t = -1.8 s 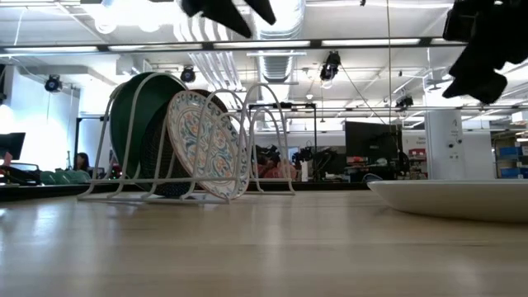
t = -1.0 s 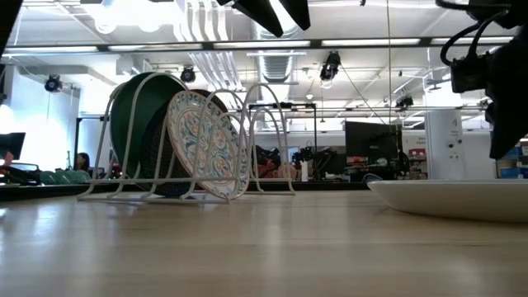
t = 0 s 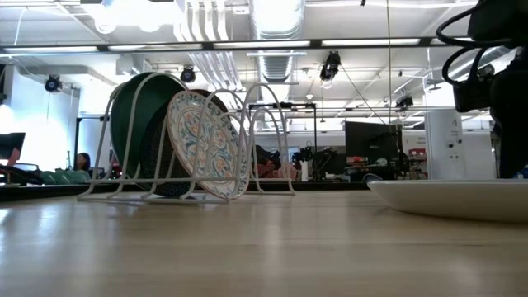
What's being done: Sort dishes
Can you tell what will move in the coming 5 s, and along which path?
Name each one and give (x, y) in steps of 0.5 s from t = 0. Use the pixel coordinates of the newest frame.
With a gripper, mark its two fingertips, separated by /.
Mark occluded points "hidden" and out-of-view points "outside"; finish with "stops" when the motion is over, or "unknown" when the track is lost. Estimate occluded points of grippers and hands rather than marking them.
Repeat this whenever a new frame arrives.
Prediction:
robot's left gripper: outside (211, 3)/(233, 5) (206, 66)/(222, 70) (208, 85)/(223, 88) (203, 101)/(215, 106) (209, 103)/(211, 104) (209, 104)/(209, 104) (205, 103)/(207, 104) (198, 101)/(204, 104) (197, 98)/(207, 103) (218, 67)/(229, 69)
robot's right gripper: (505, 172)/(506, 177) (490, 163)/(491, 171) (487, 162)/(487, 170) stops

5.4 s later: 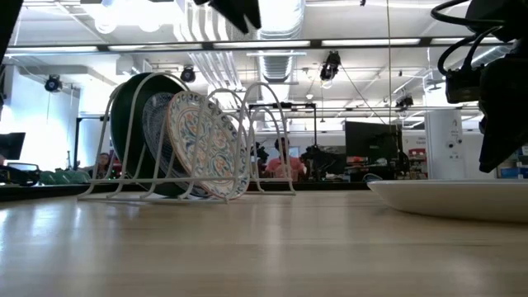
large white plate: (480, 199) (480, 199) (480, 199) (480, 199) (476, 197) (466, 172) (442, 142) (421, 114) (406, 91) (394, 83) (383, 68)
robot's left gripper: (247, 35)/(258, 32) (274, 6)/outside (283, 23)/(298, 14) (288, 31)/(304, 24) (292, 26)/(308, 17) (304, 39)/(322, 29) (321, 41)/(343, 23) (319, 79)/(343, 64) (340, 74)/(362, 61) (342, 71)/(349, 67) (338, 55)/(345, 51)
robot's right gripper: (484, 162)/(484, 169) (484, 161)/(484, 169) (495, 172)/(499, 176) (519, 199)/(521, 204) (506, 199)/(506, 200) (465, 153)/(465, 153) (430, 90)/(430, 90) (422, 60)/(422, 60) (415, 26)/(415, 26) (414, 24)/(413, 24) (418, 5)/(410, 16)

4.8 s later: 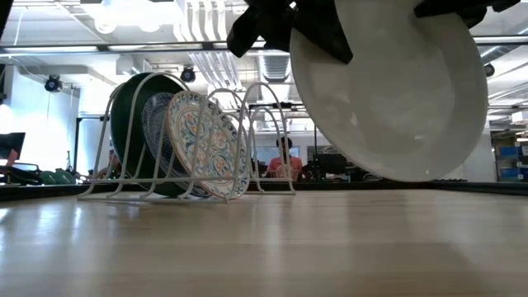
large white plate: (389, 75) (369, 55) (327, 24) (285, 2) (271, 14) (257, 27) (247, 43) (245, 66) (243, 90) (240, 114) (237, 129)
robot's left gripper: (340, 60)/(347, 57) (328, 51)/(335, 48) (289, 10)/(296, 7) outside outside (227, 6)/(232, 5) (224, 28)/(229, 28) (222, 55)/(227, 55) (218, 75)/(224, 75) (215, 91)/(221, 91) (212, 107)/(218, 107)
robot's right gripper: (415, 15)/(410, 21) outside/(412, 7) outside/(418, 3) outside/(419, 11) outside/(418, 13) (420, 0)/(416, 17) (418, 3)/(415, 19) stops

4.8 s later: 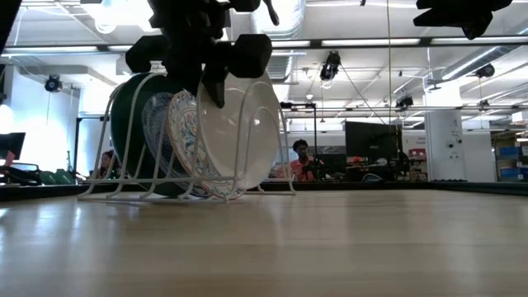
large white plate: (238, 125) (236, 134) stops
robot's left gripper: (213, 103)/(219, 103) (210, 112)/(217, 113) (210, 115)/(217, 115) (205, 112)/(225, 114) (211, 100)/(233, 102) (201, 108)/(224, 111) (192, 108)/(215, 112) (190, 104)/(213, 109) (204, 75)/(227, 75) (190, 82)/(212, 82) (165, 74)/(186, 71)

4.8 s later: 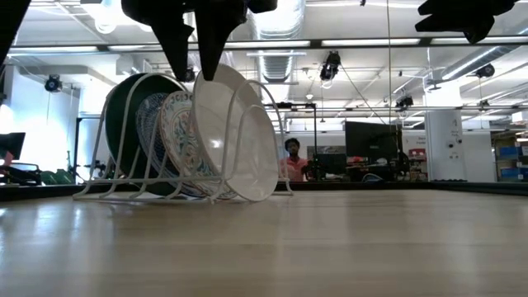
large white plate: (235, 132) (235, 132) (235, 132) (235, 132) (235, 132) (237, 132) (243, 134) (249, 135) (252, 136) stops
blue patterned plate: (177, 145) (177, 145) (177, 145) (177, 145) (177, 145) (178, 145) (181, 145) (184, 145) stops
colorful floral plate: (201, 145) (201, 145) (201, 145) (201, 145) (201, 145) (203, 145) (207, 146) (212, 146) (215, 146) (217, 146) (219, 147)
robot's left gripper: (181, 81)/(204, 81) (185, 51)/(201, 47) (203, 20)/(210, 20) (175, 14)/(175, 14) outside outside outside outside outside outside outside
robot's right gripper: (420, 13)/(417, 27) (415, 20)/(413, 35) (371, 51)/(371, 64) (326, 78)/(329, 84) (296, 92)/(296, 93) (277, 107)/(277, 107) (274, 108)/(274, 108) (277, 122)/(277, 122) (278, 121)/(278, 121) (280, 121)/(280, 121) (287, 126)/(287, 126)

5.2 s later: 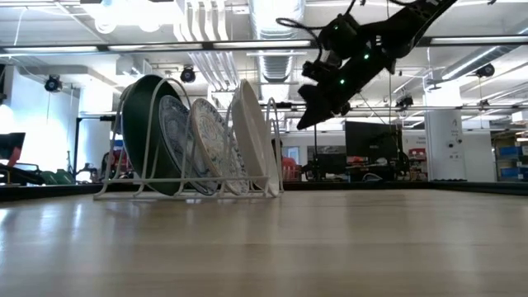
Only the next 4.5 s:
robot's left gripper: outside (221, 8)/(221, 8) (252, 18)/(252, 18) outside outside outside outside (177, 38)/(177, 38) (176, 50)/(176, 50) (175, 54)/(175, 54)
robot's right gripper: (298, 128)/(298, 128) (279, 41)/(279, 41) (310, 8)/(310, 8) outside outside outside outside (377, 22)/(377, 22) (400, 26)/(400, 26) (418, 37)/(418, 37)

